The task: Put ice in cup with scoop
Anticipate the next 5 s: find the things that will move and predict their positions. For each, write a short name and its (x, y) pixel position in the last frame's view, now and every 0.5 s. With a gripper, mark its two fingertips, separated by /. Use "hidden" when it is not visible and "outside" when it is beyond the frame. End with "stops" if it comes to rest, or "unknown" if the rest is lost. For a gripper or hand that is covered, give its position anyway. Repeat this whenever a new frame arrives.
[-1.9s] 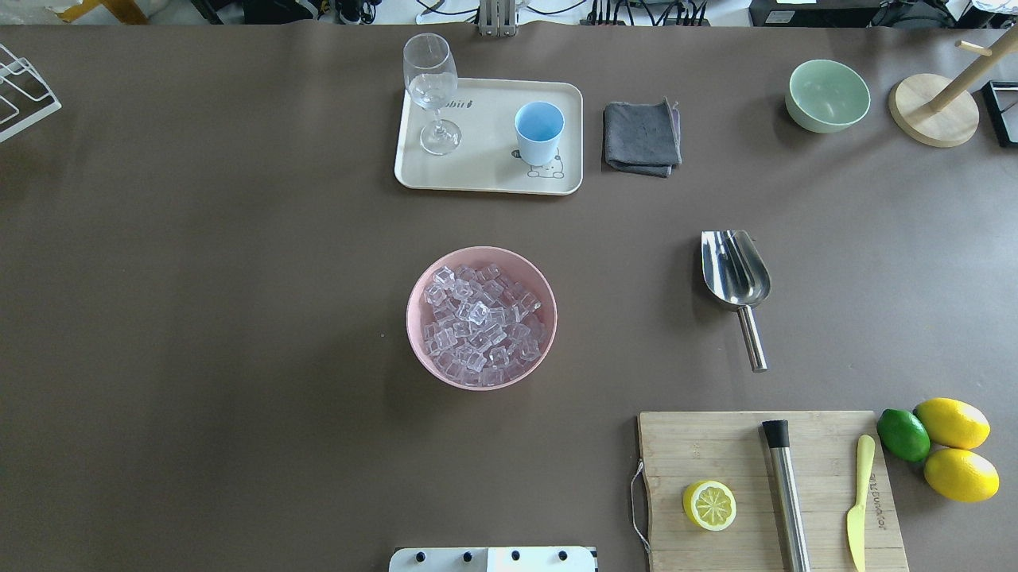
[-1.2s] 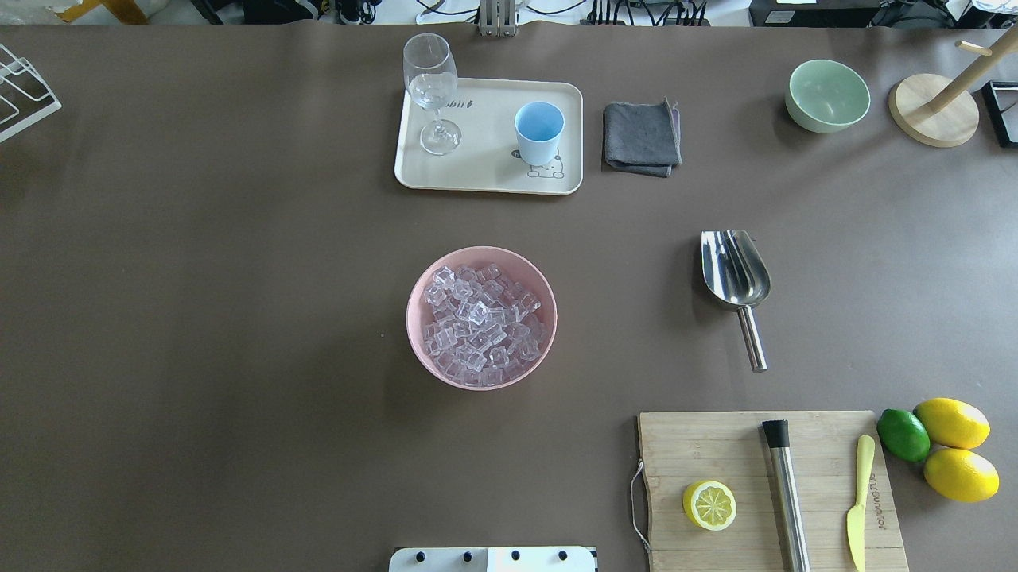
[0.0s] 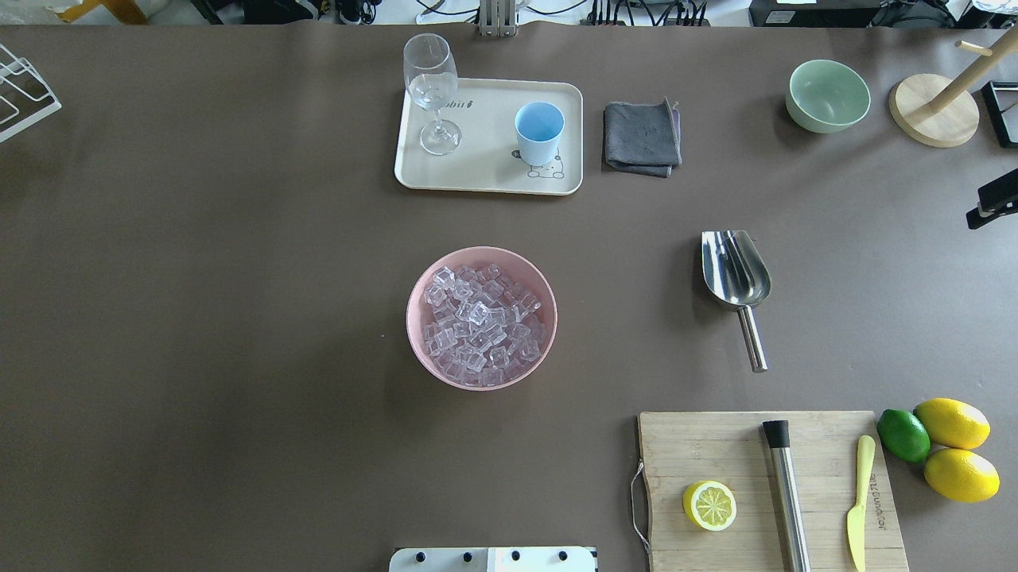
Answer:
metal scoop: (740, 286) (740, 286) (740, 286) (740, 286) (740, 286) (740, 286) (744, 285) (753, 272) (778, 226) (778, 197) (764, 226)
robot's left gripper: outside outside outside outside outside outside outside (32, 238)/(58, 276) (165, 254)/(174, 308) (266, 277)/(262, 338) (295, 281)/(289, 342)
robot's right gripper: (969, 225)/outside (853, 294)/(922, 301) (778, 345)/(839, 348) (732, 356)/(790, 359) (726, 359)/(781, 360) (738, 362)/(770, 362) (746, 362)/(762, 362) (746, 357)/(761, 357) (779, 310)/(794, 309) (804, 281)/(820, 276) (826, 295)/(837, 284)

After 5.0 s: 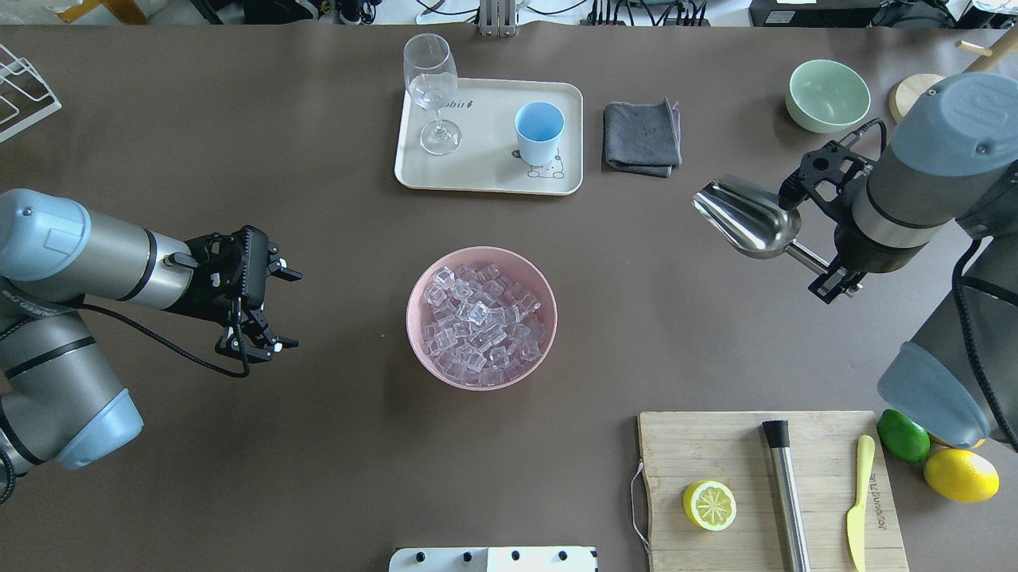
metal scoop: (763, 227) (735, 245) (675, 301) (633, 305) (595, 310) (558, 314) (546, 316) (534, 317) stops
clear ice cube: (444, 278) (444, 278) (444, 278) (444, 278) hidden hidden hidden hidden hidden (404, 249) (404, 249)
robot's left gripper: (296, 281)/(291, 342) (332, 284)/(327, 344) (349, 288)/(343, 348) (361, 299)/(354, 359) (377, 303)/(371, 361) (386, 305)/(383, 363) (390, 306)/(387, 364) stops
robot's right gripper: (826, 295)/(838, 284) (822, 294)/(831, 280) (783, 323)/(786, 305) (735, 322)/(738, 303) (690, 310)/(694, 290) (661, 333)/(665, 314) (634, 339)/(638, 320) (623, 336)/(627, 318) (620, 334)/(623, 317) (633, 334)/(636, 318) (639, 335)/(641, 319)

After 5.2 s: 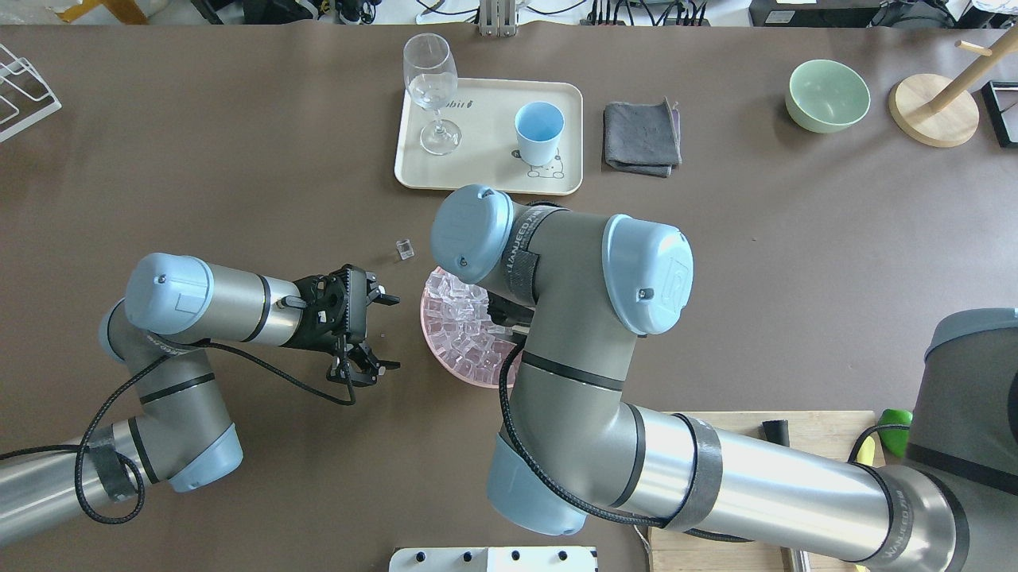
metal scoop: (538, 318) (539, 318) (539, 318) (536, 321) (533, 327) (529, 333) (531, 328) (534, 319) (530, 314) (527, 310) (530, 294)
pink bowl of ice: (495, 316) (496, 319) (496, 320) (496, 328) (493, 334) (489, 340) (488, 336) (488, 329) (482, 331) stops
small heap of clear ice cubes: (480, 316) (483, 316) (485, 316) (487, 318) (485, 324) (483, 330) (485, 326) (488, 319) (482, 314) (476, 308) (478, 290)
clear ice cube: (484, 372) (485, 376) (487, 379) (492, 387) (493, 393) (489, 400) (491, 448) (495, 505) stops
robot's right gripper: (638, 335)/(640, 319) (634, 334)/(636, 318) (630, 333)/(631, 317) (631, 334)/(631, 319) (628, 336)/(628, 321) (625, 338)/(624, 322) (627, 329)/(625, 314) (629, 323)/(628, 307) (624, 321)/(623, 305) stops

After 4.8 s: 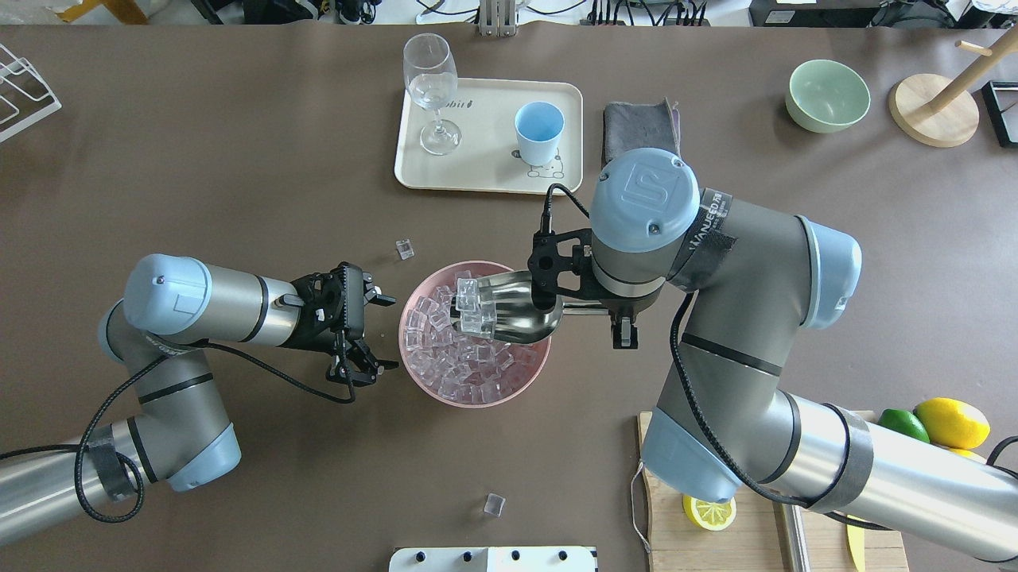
metal scoop: (527, 307) (534, 280) (558, 219) (572, 168) (578, 133) (585, 121) (591, 122) (588, 121) (584, 119) (584, 118) (622, 146)
small heap of clear ice cubes: (474, 305) (481, 272) (517, 207) (542, 153) (552, 120) (555, 108) hidden hidden (534, 119) stops
robot's left gripper: (391, 306)/(392, 364) (391, 306)/(392, 364) (389, 308)/(391, 365) (379, 307)/(381, 363) (348, 286)/(353, 339) (303, 260)/(310, 310) (222, 250)/(231, 301) (114, 223)/(121, 275) outside outside outside
robot's right gripper: (616, 323)/(616, 307) (621, 310)/(622, 295) (638, 271)/(643, 258) (650, 231)/(657, 219) (638, 188)/(647, 178) (639, 180)/(651, 172) (628, 178)/(641, 171) (625, 172)/(640, 165) (631, 176)/(646, 169) (631, 177)/(646, 170) (657, 195)/(672, 188)

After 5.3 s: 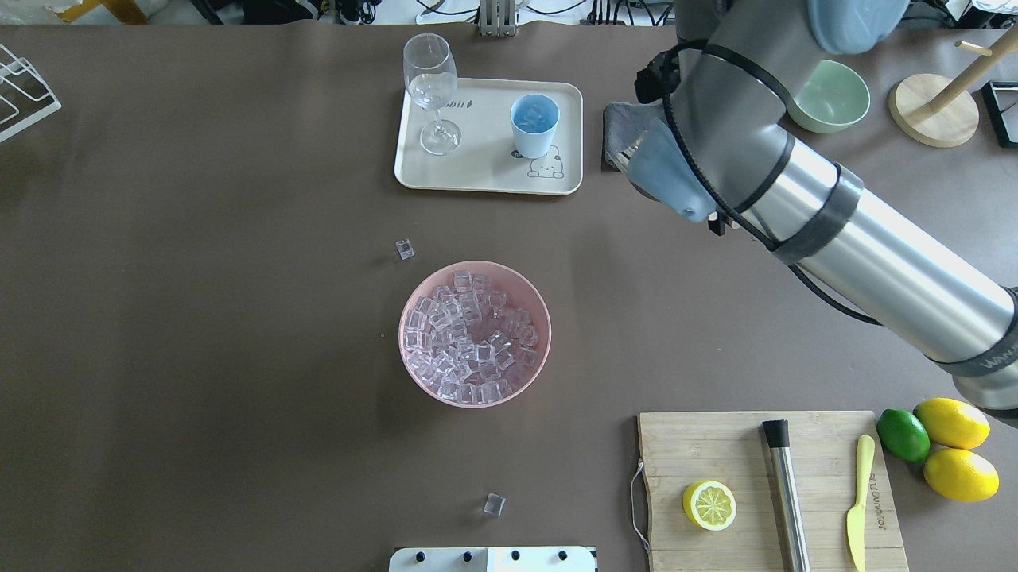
metal scoop: (668, 180) (759, 221) (786, 254) (757, 283) (751, 289) (745, 294) stops
robot's right gripper: (714, 233)/(728, 226) (804, 301)/(821, 296) (803, 329)/(820, 329) (754, 361)/(769, 362) (739, 378)/(754, 379) (735, 379)/(751, 379) (720, 348)/(778, 348) (827, 277)/(892, 272) outside outside outside

